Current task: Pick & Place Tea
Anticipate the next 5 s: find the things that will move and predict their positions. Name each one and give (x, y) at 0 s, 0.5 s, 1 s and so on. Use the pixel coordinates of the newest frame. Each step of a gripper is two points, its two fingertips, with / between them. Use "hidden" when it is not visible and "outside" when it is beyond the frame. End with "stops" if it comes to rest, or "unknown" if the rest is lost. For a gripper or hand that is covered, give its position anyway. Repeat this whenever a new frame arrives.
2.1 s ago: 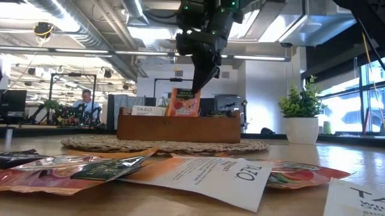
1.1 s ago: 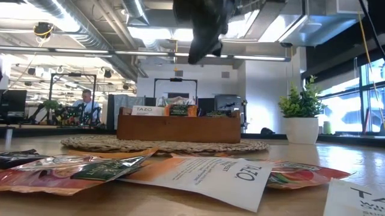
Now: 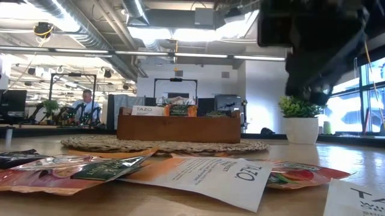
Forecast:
orange peach tea packet: (214, 159) (214, 159) (221, 160) (224, 161) (225, 161) (229, 159) (228, 153) (226, 147) (206, 122) (192, 85) (185, 77)
orange peach tea packet: (71, 172) (71, 172) (67, 164) (66, 161) (66, 160) (63, 161) (59, 165) (54, 170) (51, 173) stops
orange peach tea packet: (96, 162) (96, 162) (94, 160) (93, 158) (93, 157) (90, 158) (83, 159) (76, 161) (72, 162) stops
white and orange Tazo tea packet: (201, 176) (201, 176) (205, 176) (208, 177) (209, 177) (206, 181) (201, 182) (196, 181) (192, 177) stops
red-orange foil tea packet: (290, 174) (290, 174) (293, 175) (296, 175) (298, 175) (300, 175) (303, 176) (306, 177) stops
robot's left gripper: outside (198, 96)/(200, 88) (203, 168)/(207, 169) (207, 170)/(211, 171) (204, 172)/(208, 173) (198, 175)/(202, 177) (203, 174)/(207, 176) (204, 170)/(207, 172) (203, 44)/(204, 35) outside outside
robot's right gripper: (292, 88)/(292, 93) (276, 99)/(280, 123) (262, 130)/(270, 149) (244, 139)/(253, 163) (251, 154)/(261, 172) (256, 159)/(266, 175) (263, 168)/(265, 171) (261, 147)/(261, 147) (233, 103)/(233, 103) (204, 34)/(204, 34) (198, 75)/(198, 75)

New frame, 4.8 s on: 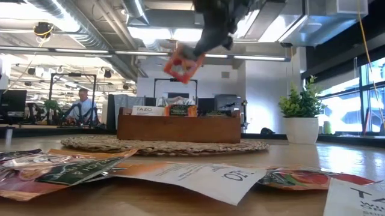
orange peach tea packet: (184, 63) (187, 98) (185, 109) (181, 121) stops
orange peach tea packet: (51, 173) (51, 173) (51, 173) (51, 173) (51, 173) (51, 173) (58, 178) (89, 176) (133, 169) (147, 166) (156, 164)
orange peach tea packet: (72, 162) (72, 162) (72, 162) (72, 162) (72, 162) (72, 162) (76, 164) (95, 164) (124, 161) (134, 160) (143, 159)
white and orange Tazo tea packet: (194, 176) (194, 176) (194, 176) (194, 176) (194, 176) (194, 176) (195, 178) (213, 179) (242, 178) (246, 180) (246, 179)
red-orange foil tea packet: (308, 179) (308, 179) (308, 179) (308, 179) (308, 179) (308, 179) (309, 179) (316, 179) (327, 179) (325, 174) (324, 172)
robot's left gripper: outside outside outside outside outside (91, 24)/(83, 7) (12, 149)/outside (64, 182)/(59, 174) (108, 167)/(111, 160) (112, 165)/(116, 158) (127, 161)/(132, 155)
robot's right gripper: (195, 54)/(195, 54) (197, 86)/(197, 86) (195, 96)/(195, 97) (192, 95)/(193, 96) (185, 59)/(186, 65) (188, 38)/(186, 52) outside/(202, 26) (181, 41)/(197, 95) (188, 106)/(215, 146) (181, 131)/(203, 162) (181, 138)/(197, 161)

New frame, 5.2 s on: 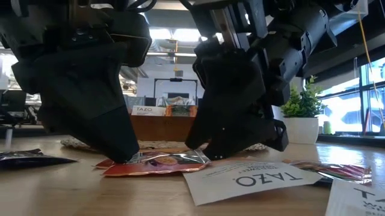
orange peach tea packet: (159, 163) (160, 163) (161, 163) (173, 130) (188, 89) (188, 84) (188, 104) (185, 111) stops
white and orange Tazo tea packet: (247, 178) (249, 178) (252, 177) (254, 177) stops
robot's left gripper: (129, 161)/(135, 155) (129, 160)/(135, 154) (129, 141)/(133, 133) (118, 43)/(119, 30) outside (103, 33)/(99, 24) (111, 41)/(109, 34) (112, 40)/(110, 33) (112, 40)/(110, 33) (106, 38)/(102, 30) (109, 39)/(106, 31)
robot's right gripper: (191, 150)/(205, 167) (192, 154)/(197, 159) (193, 155)/(194, 155) (187, 73)/(187, 73) (196, 64)/(196, 64) (197, 75)/(197, 75) (198, 96)/(198, 96) (190, 96)/(191, 96) (188, 75)/(190, 79) (192, 69)/(193, 73) (200, 99)/(203, 102)

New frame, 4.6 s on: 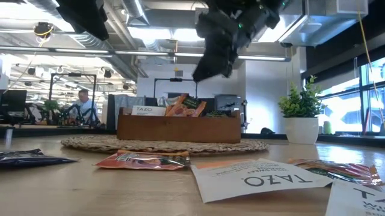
orange peach tea packet: (184, 112) (183, 111) (183, 110) (182, 109) (182, 108) (181, 108) (182, 118) stops
robot's left gripper: (106, 38)/(103, 30) (110, 39)/(107, 32) (112, 39)/(109, 31) (112, 39)/(109, 31) (112, 38)/(109, 31) (114, 39)/(111, 32) (115, 39)/(113, 32) (128, 28)/(126, 21) (163, 2)/outside (124, 128)/(120, 123) (115, 161)/(113, 160)
robot's right gripper: (192, 76)/(194, 80) (200, 99)/(203, 102) (197, 105)/(199, 108) (196, 104)/(196, 104) (196, 82)/(196, 82) (193, 100)/(193, 100) (191, 101)/(192, 102) (213, 57)/(214, 66) (276, 70)/(275, 88) (243, 91)/(247, 109) (187, 132)/(208, 160)

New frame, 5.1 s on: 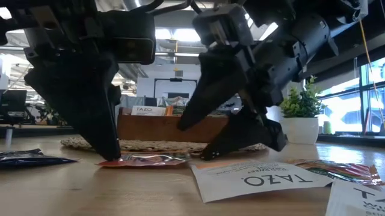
orange peach tea packet: (146, 160) (150, 159) (153, 158) (155, 159) (179, 129) (206, 59) (196, 90) (189, 105) (182, 115) stops
robot's left gripper: (117, 161)/(115, 159) (121, 160)/(120, 159) (126, 158)/(125, 157) (129, 157)/(129, 156) (132, 111)/(131, 103) (100, 2)/outside outside outside outside outside outside
robot's right gripper: (182, 134)/(205, 163) (179, 138)/(202, 164) (183, 144)/(200, 163) (190, 153)/(192, 156) (199, 107)/(200, 107) (213, 45)/(213, 45) (198, 76)/(198, 76) (193, 87)/(193, 87) (191, 86)/(191, 87) (189, 77)/(191, 80) (214, 63)/(213, 73)

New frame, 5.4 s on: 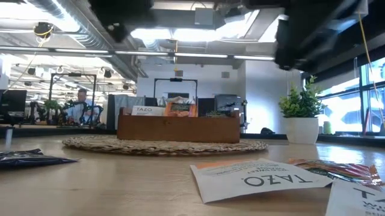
white and orange Tazo tea packet: (256, 177) (256, 177) (258, 176) (258, 169) (253, 157) (239, 119) hidden hidden hidden hidden hidden
red-orange foil tea packet: (333, 172) (333, 172) (333, 172) (326, 171) (319, 174) (316, 174) stops
robot's left gripper: (154, 22)/(149, 7) (222, 108)/(222, 95) (212, 178)/(216, 172) (222, 166)/(230, 159) (221, 167)/(229, 160) (235, 99)/(243, 84) outside outside outside outside outside
robot's right gripper: (286, 51)/(282, 68) (286, 41)/(289, 85) (288, 79)/(304, 133) (283, 140)/(306, 186) (292, 163)/(298, 176) (279, 137)/(279, 138) (241, 9)/(241, 10) outside outside outside outside

